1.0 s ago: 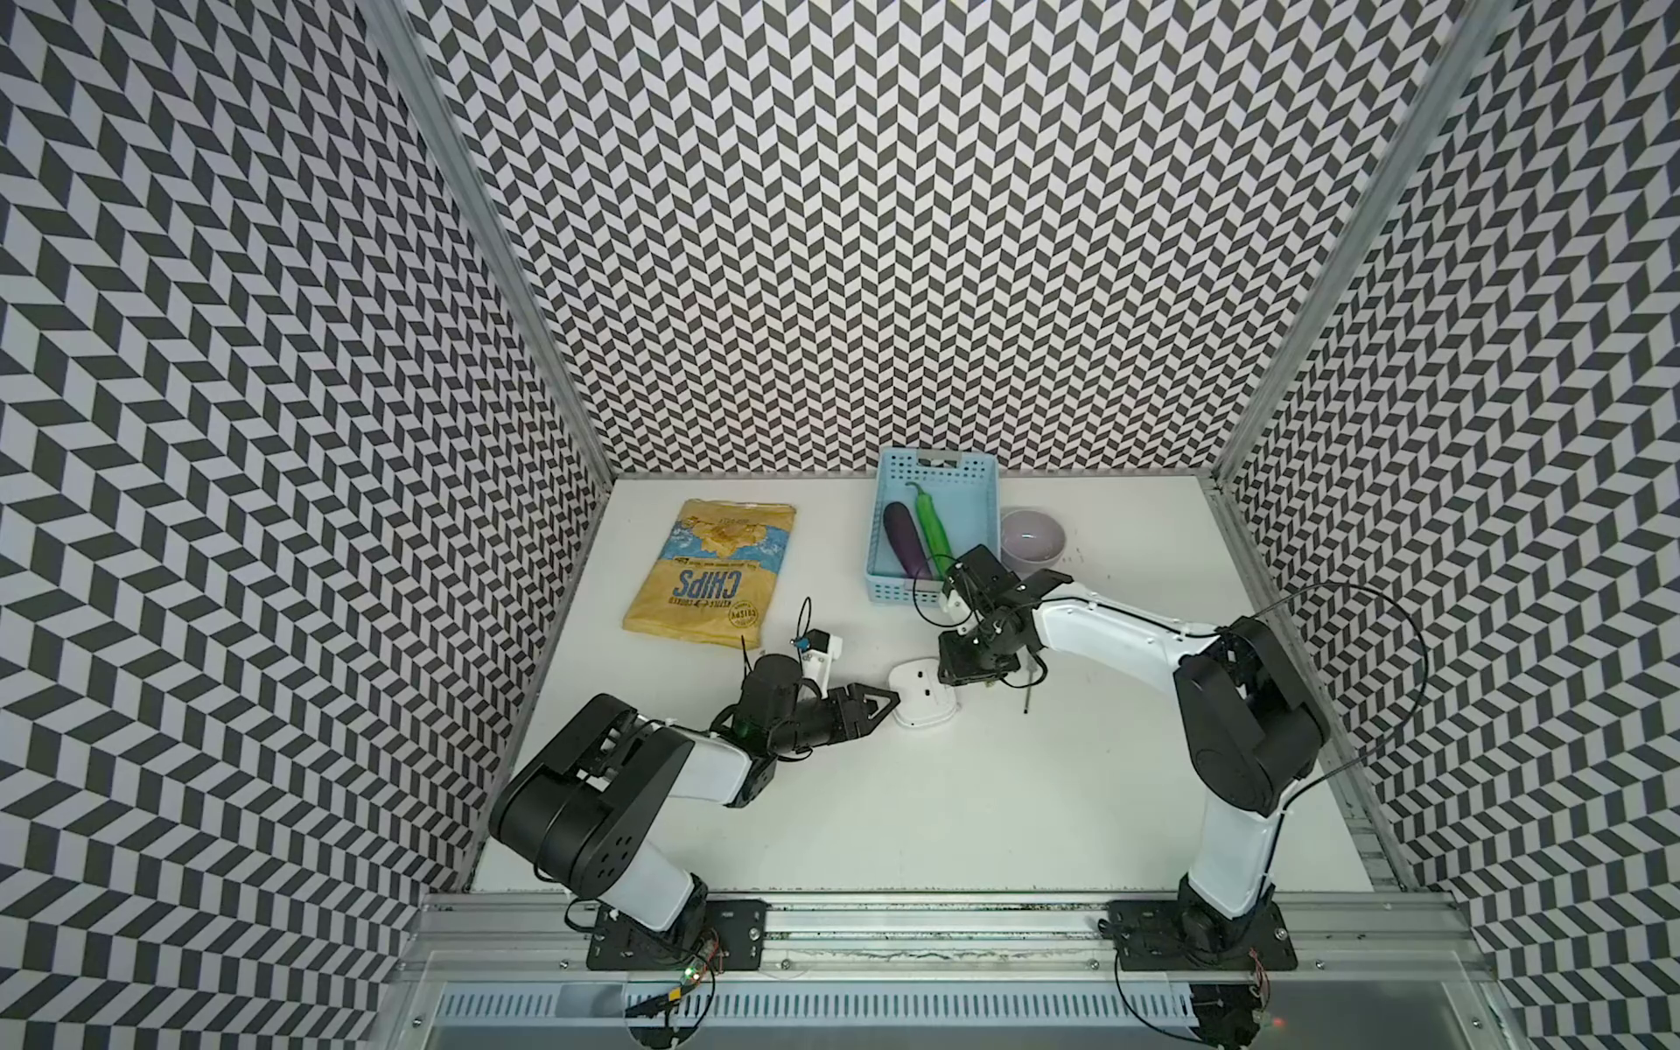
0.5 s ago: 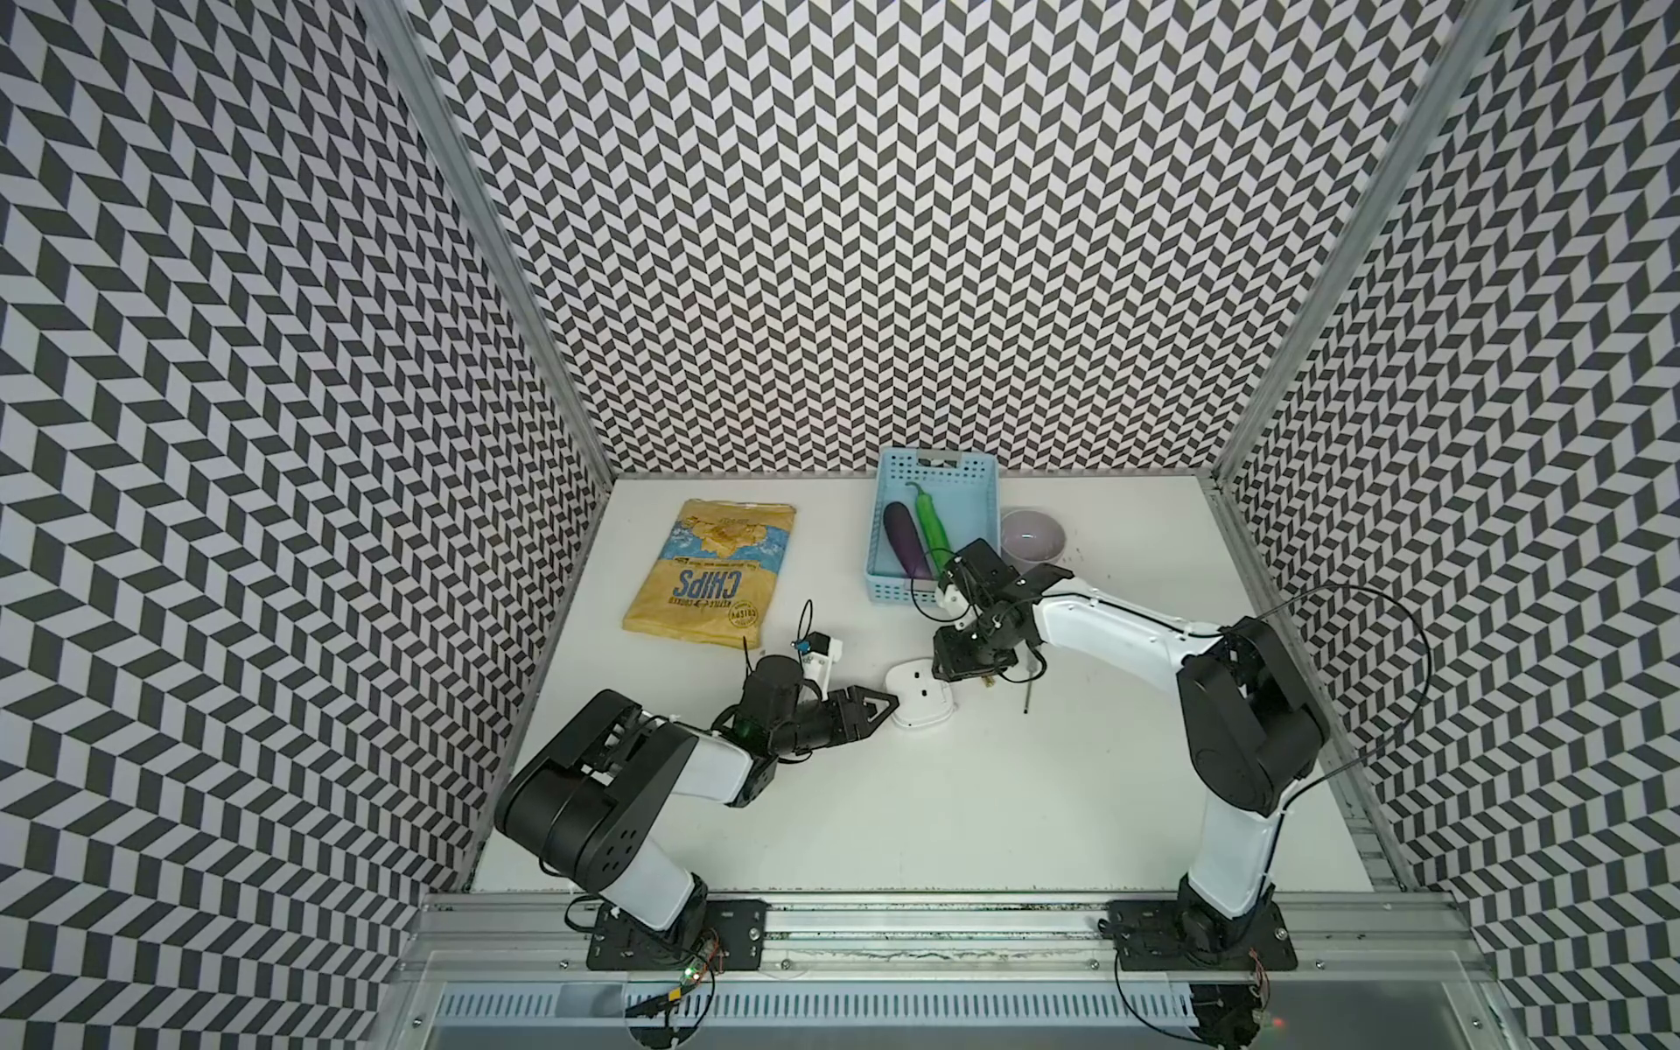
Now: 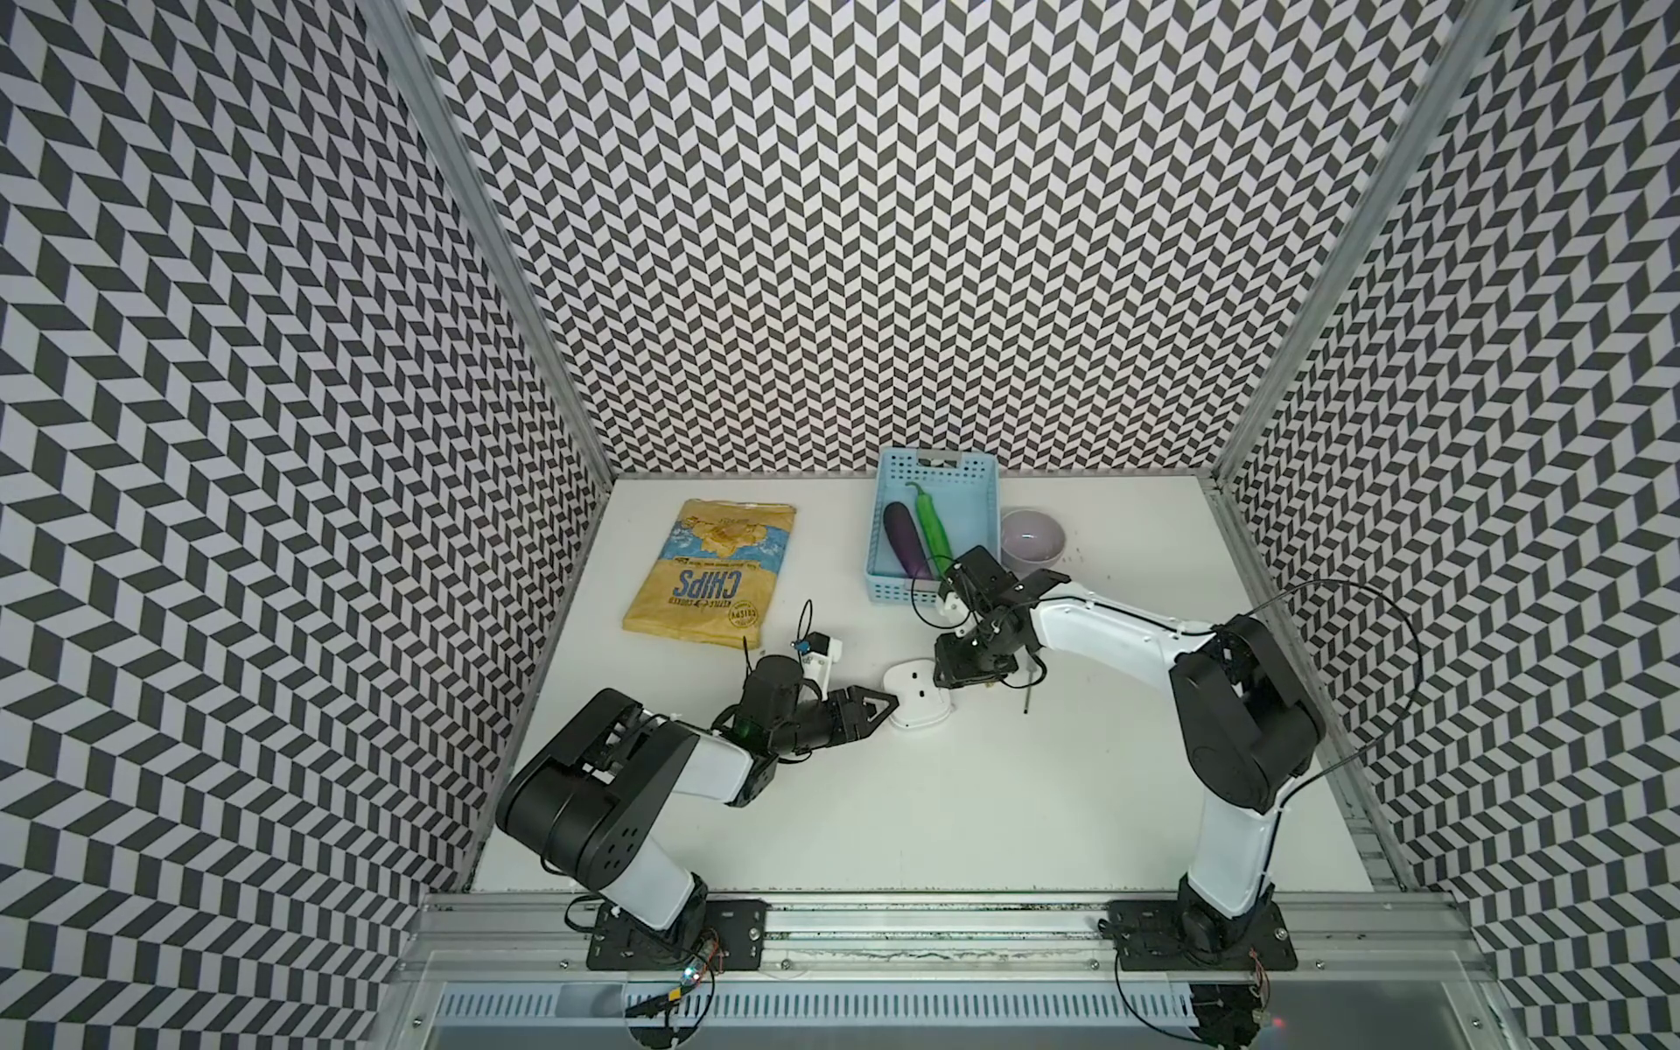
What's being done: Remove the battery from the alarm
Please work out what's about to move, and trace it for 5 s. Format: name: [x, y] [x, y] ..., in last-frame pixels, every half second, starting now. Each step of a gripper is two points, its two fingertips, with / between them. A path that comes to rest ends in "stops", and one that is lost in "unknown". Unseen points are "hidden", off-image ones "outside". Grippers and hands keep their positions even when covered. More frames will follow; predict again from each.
white square alarm clock: [916, 693] [916, 693] [914, 693] [913, 693] [911, 693] [904, 686] [894, 662] [891, 653] [900, 669] [916, 682] [919, 685]
robot's left gripper: [875, 710]/[895, 704] [852, 701]/[878, 691] [823, 695]/[850, 682] [821, 699]/[849, 686] [825, 705]/[854, 692] [870, 716]/[896, 707] [891, 696]/[899, 691] [868, 648]/[892, 650] [877, 681]/[896, 695] [894, 682]/[945, 730] [751, 590]/[822, 591]
robot's right gripper: [936, 681]/[961, 677] [926, 644]/[970, 621] [927, 692]/[927, 624] [923, 730]/[906, 665] [916, 722]/[901, 663] [909, 715]/[897, 653] [911, 711]/[904, 643] [1003, 620]/[1059, 561] [1100, 581]/[1184, 575] [1125, 581]/[1207, 590] [1138, 602]/[1209, 620]

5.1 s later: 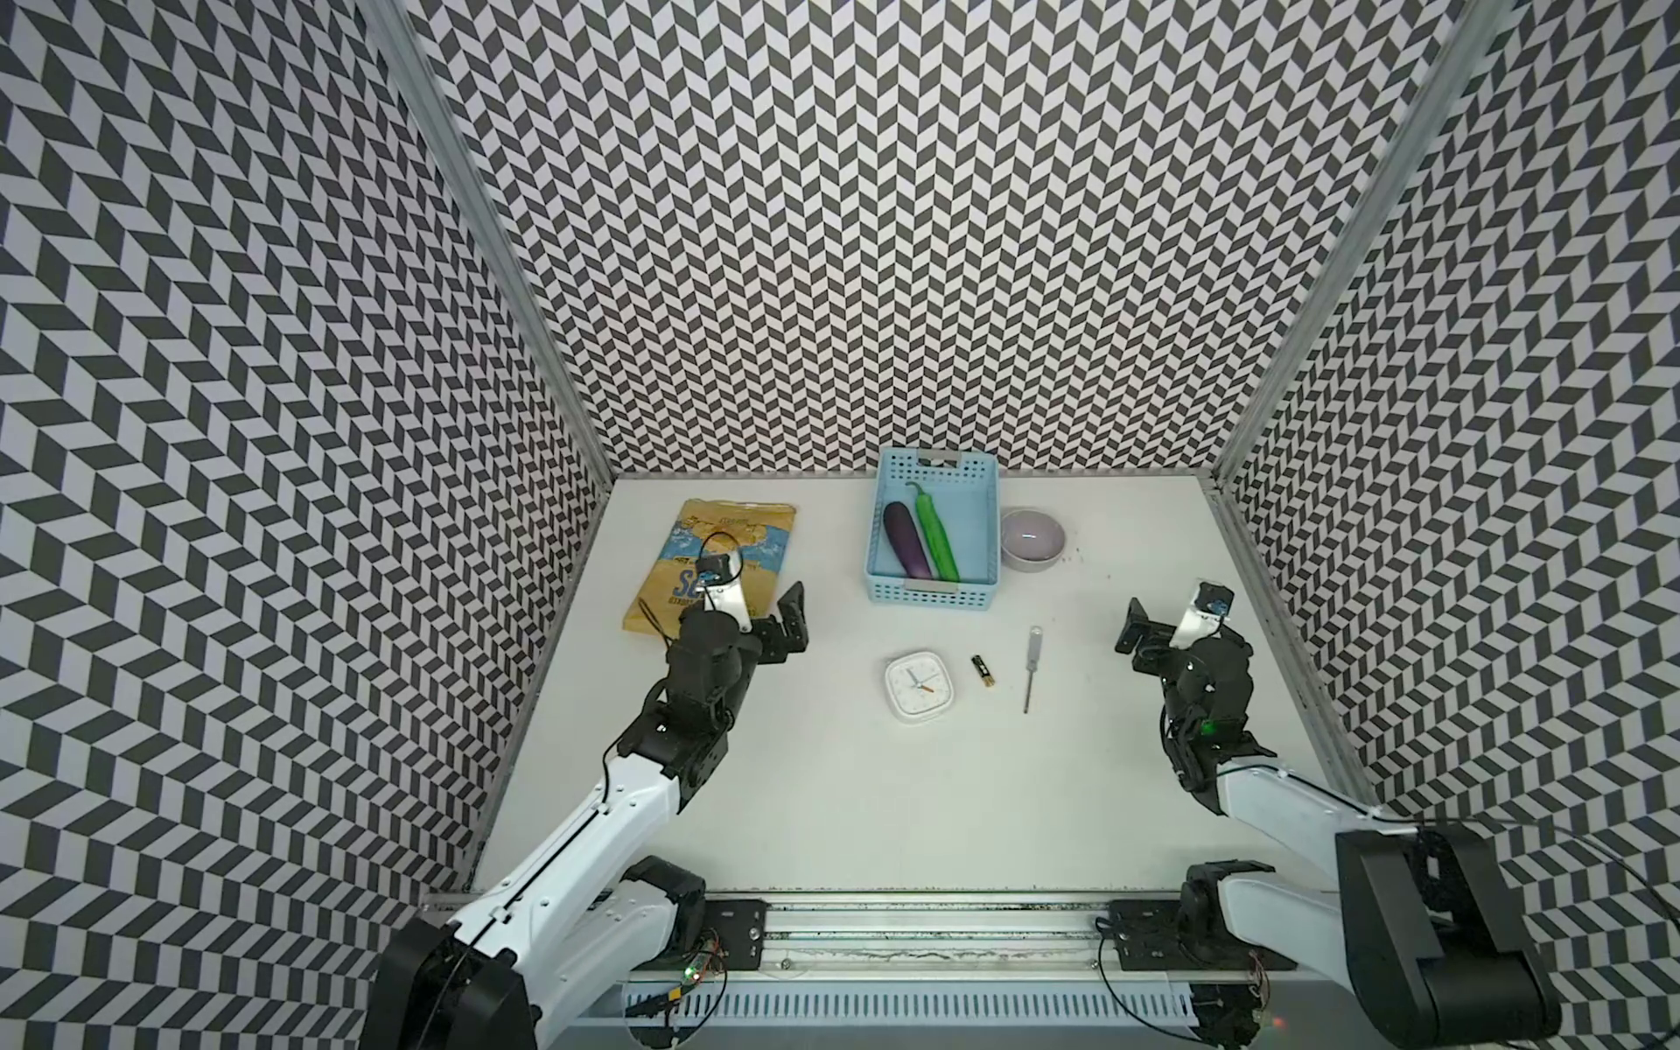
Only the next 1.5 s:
robot's left gripper: [728, 594]/[798, 588] [630, 631]/[698, 603] [652, 616]/[720, 602] [656, 612]/[724, 600]
robot's right gripper: [1133, 601]/[1204, 616] [1107, 598]/[1174, 599] stops

